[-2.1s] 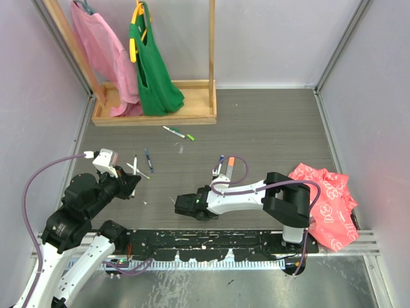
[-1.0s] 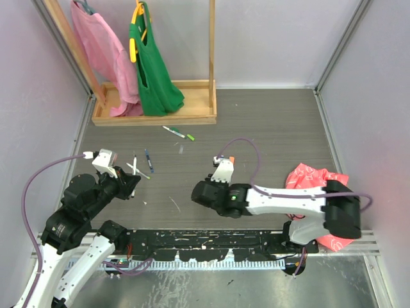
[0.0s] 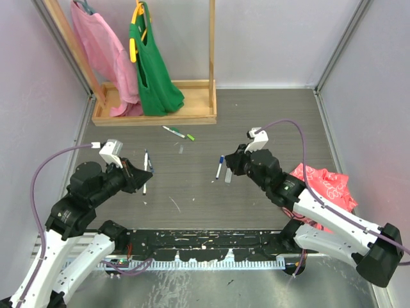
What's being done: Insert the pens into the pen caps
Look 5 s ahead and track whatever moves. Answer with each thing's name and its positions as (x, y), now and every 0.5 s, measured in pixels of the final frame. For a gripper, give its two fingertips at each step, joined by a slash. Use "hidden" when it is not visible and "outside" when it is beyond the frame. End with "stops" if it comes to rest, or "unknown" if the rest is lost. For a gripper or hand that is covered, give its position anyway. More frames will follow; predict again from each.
white pen with black tip: (145, 173) (170, 180) (201, 183) (214, 177) (218, 174) (218, 173) stops
black pen cap: hidden (229, 161) (234, 148) (237, 139) (234, 138) (230, 142) (229, 144) (229, 146) (227, 147) stops
robot's left gripper: (150, 173)/(151, 173) (171, 180)/(173, 180) (205, 182)/(207, 183) (220, 175)/(221, 176) (223, 174)/(224, 176) (223, 173)/(224, 175) (223, 172)/(224, 174) stops
robot's right gripper: (227, 157)/(229, 157) (229, 154)/(230, 154) (236, 140)/(237, 140) (241, 127)/(242, 126) (235, 130)/(235, 130) (234, 133)/(234, 132) (232, 134)/(233, 134) (232, 136)/(232, 135) (230, 138)/(230, 137) stops

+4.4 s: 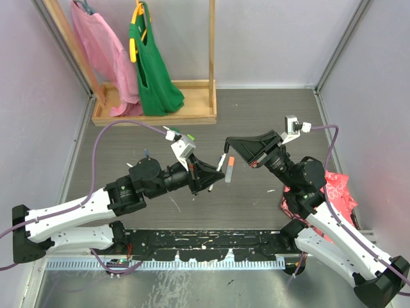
white pen with black tip: (218, 171) (218, 171) (219, 170) (219, 169) (219, 167) (220, 169) (222, 172) (223, 175) (223, 178) (222, 183) (220, 185)
black pen cap: (227, 147) (227, 149) (227, 150) (226, 150) (224, 149) (226, 151) (228, 155) (230, 159) (230, 164) (228, 169) (225, 172)
robot's left gripper: (222, 171)/(223, 173) (222, 170)/(224, 171) (224, 168)/(225, 169) (224, 164)/(225, 165) (223, 165)/(225, 166) (227, 171)/(228, 173) (229, 173)/(230, 175) (228, 173)/(229, 174) (227, 176)/(228, 177) (227, 182)/(228, 183) (223, 183)/(224, 184)
robot's right gripper: (229, 138)/(229, 137) (228, 139)/(228, 139) (230, 142)/(230, 141) (229, 145)/(229, 142) (231, 148)/(234, 140) (229, 141)/(234, 134) (224, 144)/(227, 140) (224, 145)/(225, 144) (224, 152)/(226, 150) (217, 160)/(218, 158) (216, 162)/(218, 160)

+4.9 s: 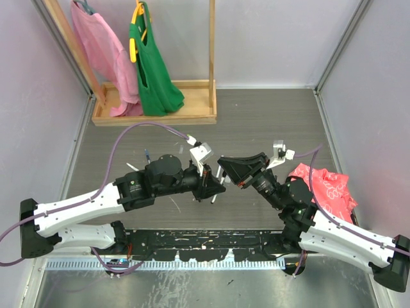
white pen with black tip: (220, 185) (221, 184) (221, 183) (217, 187) (214, 192) (211, 191) (205, 188) (200, 179) (199, 170) (202, 167) (202, 166)
black pen cap: (225, 173) (227, 170) (228, 168) (225, 171) (222, 177) (219, 177) (212, 173) (205, 163) hidden hidden hidden
robot's left gripper: (223, 182)/(224, 184) (220, 184)/(222, 186) (227, 177)/(228, 179) (221, 188)/(221, 189) (219, 193)/(219, 194) (218, 193)/(219, 195) (209, 185)/(210, 186) (200, 177)/(201, 178) (201, 167)/(203, 167) stops
robot's right gripper: (216, 162)/(218, 160) (217, 163)/(218, 162) (223, 163)/(227, 158) (231, 166)/(236, 159) (221, 174)/(226, 167) (220, 175)/(226, 169) (226, 173)/(238, 167) (225, 180)/(244, 176) (229, 184)/(248, 181) (231, 186)/(249, 183) (231, 186)/(249, 184)

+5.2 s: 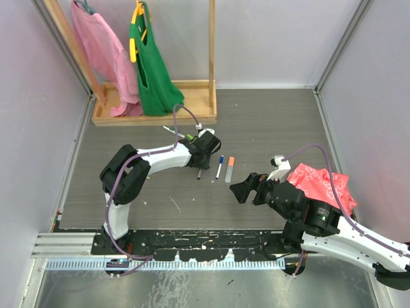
translucent blue pen: hidden hidden hidden hidden (149, 160) (149, 160) (149, 160) (149, 160) (150, 158) (148, 144) (157, 151)
robot's left gripper: (200, 164)/(204, 165) (199, 164)/(204, 165) (196, 154)/(202, 154) (166, 165)/(173, 165) (145, 165)/(152, 163) (143, 162)/(150, 160) (144, 163)/(151, 161) (147, 162)/(150, 161) (150, 159)/(152, 158) (147, 145)/(149, 145) (157, 155)/(158, 155)
robot's right gripper: (231, 186)/(249, 184) (230, 186)/(249, 184) (228, 189)/(247, 186) (226, 189)/(245, 187) (221, 196)/(241, 191) (220, 197)/(240, 190) (220, 198)/(240, 191) (221, 198)/(241, 191) (222, 198)/(242, 191) (220, 194)/(241, 188) (201, 184)/(219, 183)

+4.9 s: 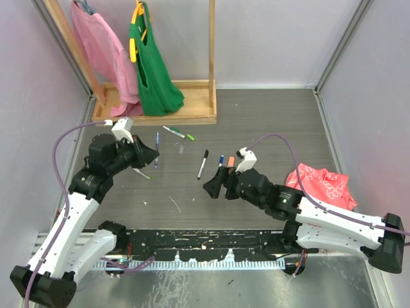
translucent blue pen: (157, 150) (159, 166) (162, 174) (163, 177) (163, 179) (162, 179) (160, 180) (158, 180) (157, 178) (151, 176) (148, 175)
robot's left gripper: (156, 152)/(157, 152) (158, 168)/(159, 168) (161, 176)/(162, 177) (163, 179)/(164, 179) (163, 179)/(165, 180) (162, 179)/(166, 181) (162, 179)/(166, 181) (164, 180)/(165, 180) (163, 178)/(164, 178) (156, 175)/(157, 176) (151, 175)/(152, 175)
robot's right gripper: (205, 185)/(223, 184) (174, 174)/(191, 172) (165, 162)/(178, 162) (165, 161)/(173, 162) (166, 161)/(168, 161) (164, 161)/(165, 161) (160, 164)/(161, 165) (159, 163)/(161, 163) (163, 162)/(169, 162) (184, 162)/(197, 162) (194, 159)/(208, 160)

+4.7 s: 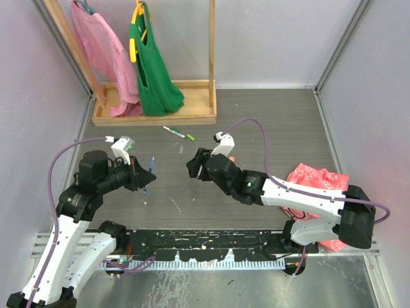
clear pen cap: (181, 150) (181, 150) (181, 150) (181, 150) (181, 150) (182, 150) (178, 164) hidden hidden (222, 202) hidden
robot's right gripper: (189, 163)/(203, 163) (191, 156)/(205, 157) (180, 147)/(192, 148) (176, 145)/(186, 145) (178, 148)/(185, 147) (180, 148)/(183, 148) (176, 160)/(179, 158) (202, 182)/(206, 181) (219, 195)/(222, 194) (219, 199)/(224, 198) (220, 203)/(226, 201)

